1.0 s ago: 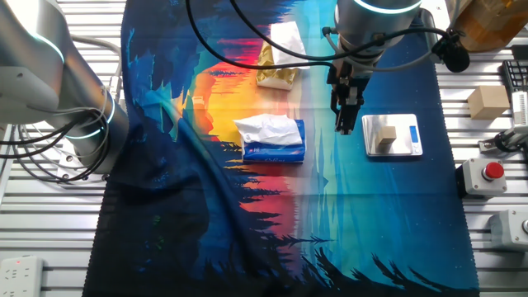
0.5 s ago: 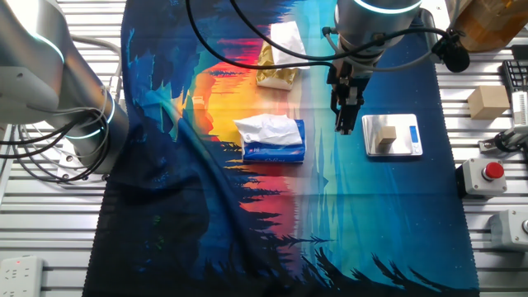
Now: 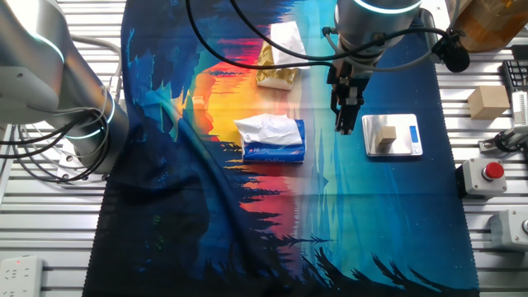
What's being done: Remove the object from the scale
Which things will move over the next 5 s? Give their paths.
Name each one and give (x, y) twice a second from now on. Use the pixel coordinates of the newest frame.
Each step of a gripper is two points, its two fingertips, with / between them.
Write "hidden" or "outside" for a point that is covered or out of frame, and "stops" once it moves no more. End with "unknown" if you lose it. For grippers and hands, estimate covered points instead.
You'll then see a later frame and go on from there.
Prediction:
gripper: (335, 87)/(339, 129) (335, 88)/(339, 128) (337, 99)/(337, 121) (336, 110)/(336, 110) (336, 111)/(336, 111) (377, 102)/(377, 102) (419, 105)/(419, 105) (421, 119)/(421, 119) (414, 126)/(414, 130) (393, 125)/(395, 140) (393, 126)/(394, 141)

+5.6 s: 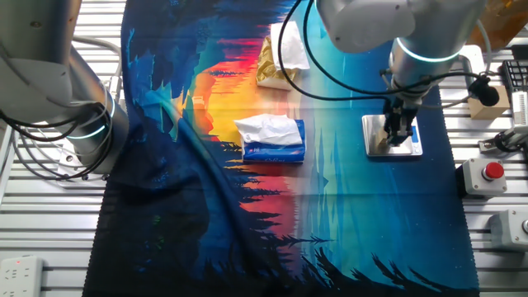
wooden block: (385, 137) (386, 121) (387, 105) (389, 89) (389, 93) (385, 92) (388, 94) (377, 111) (344, 121) (342, 134) (341, 142)
gripper: (390, 129)/(391, 144) (391, 131)/(392, 141) (396, 111)/(397, 121) (390, 87)/(390, 97) (390, 91)/(390, 101) (387, 90)/(387, 100) (389, 92)/(390, 102) (379, 109)/(380, 119) (346, 116)/(346, 127) (345, 129)/(345, 140) (342, 141)/(343, 151)

